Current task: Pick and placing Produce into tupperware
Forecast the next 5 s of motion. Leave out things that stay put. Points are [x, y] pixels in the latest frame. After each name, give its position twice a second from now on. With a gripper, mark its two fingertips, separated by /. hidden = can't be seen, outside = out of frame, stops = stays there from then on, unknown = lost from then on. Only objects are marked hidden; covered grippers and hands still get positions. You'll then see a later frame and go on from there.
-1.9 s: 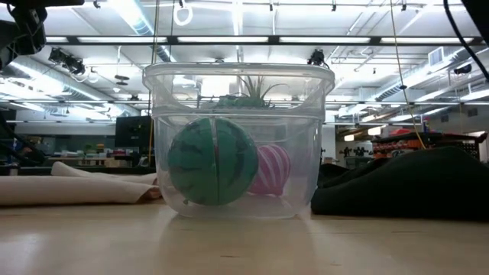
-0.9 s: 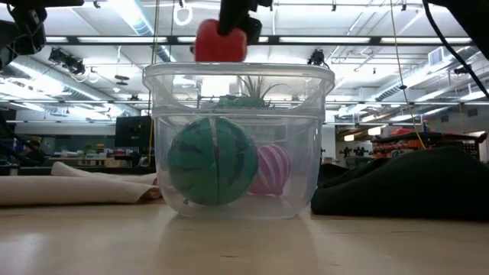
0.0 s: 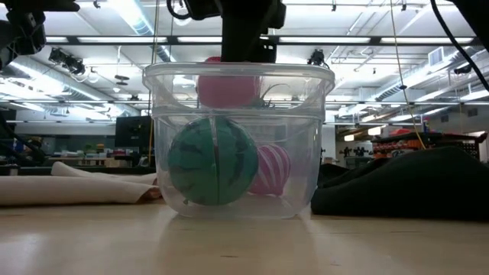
red toy apple: [228, 82] [228, 86] [237, 87] [226, 130] [241, 173] stops
robot's left gripper: [79, 8]/outside [79, 8]/outside [79, 8]/outside [79, 8]/outside [79, 7]/outside [81, 3]/outside outside [97, 6]/outside [108, 9]/[108, 8] [101, 28]/[102, 28] [77, 44]/[77, 44]
robot's right gripper: [229, 76]/[238, 97] [228, 77]/[238, 98] [239, 79]/[246, 101] [239, 75]/[248, 100] [255, 69]/[259, 86] [262, 38]/[262, 38] [302, 20]/[302, 21] [343, 4]/[343, 4] [365, 26]/[365, 26] [359, 22]/[359, 22] [357, 26]/[357, 26]

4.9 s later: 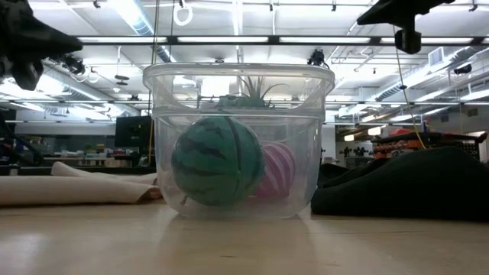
robot's left gripper: [83, 45]/[83, 45] [86, 33]/[86, 33] [156, 54]/[156, 54] outside outside outside outside outside outside outside outside
robot's right gripper: [358, 23]/[358, 23] [348, 33]/[348, 33] stops

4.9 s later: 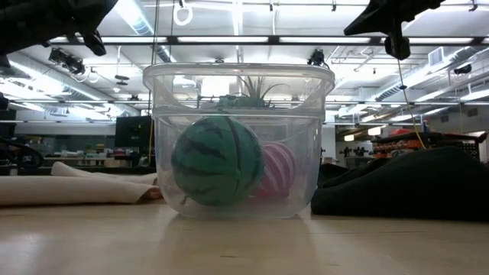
robot's left gripper: outside [120, 2]/[120, 2] [127, 59]/[126, 59] [126, 71]/[125, 70] stops
robot's right gripper: [345, 34]/[345, 34] [345, 34]/[345, 34] [345, 34]/[345, 34] [351, 21]/[351, 21] [386, 12]/[386, 12] [422, 1]/[422, 1] [413, 16]/[413, 16] [396, 35]/[396, 35] [390, 13]/[390, 13] [392, 13]/[392, 13] [389, 35]/[389, 35]

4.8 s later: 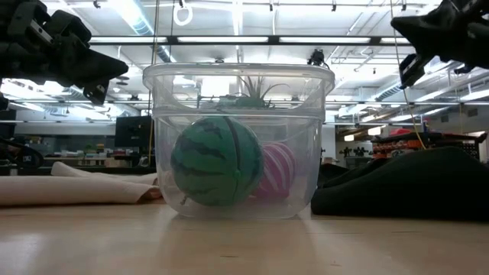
robot's right gripper: [390, 23]/[390, 23] [381, 59]/[381, 59] [380, 71]/[380, 71] [386, 76]/[386, 76] [392, 64]/[392, 64] [392, 50]/[392, 50] [393, 66]/[393, 66] stops

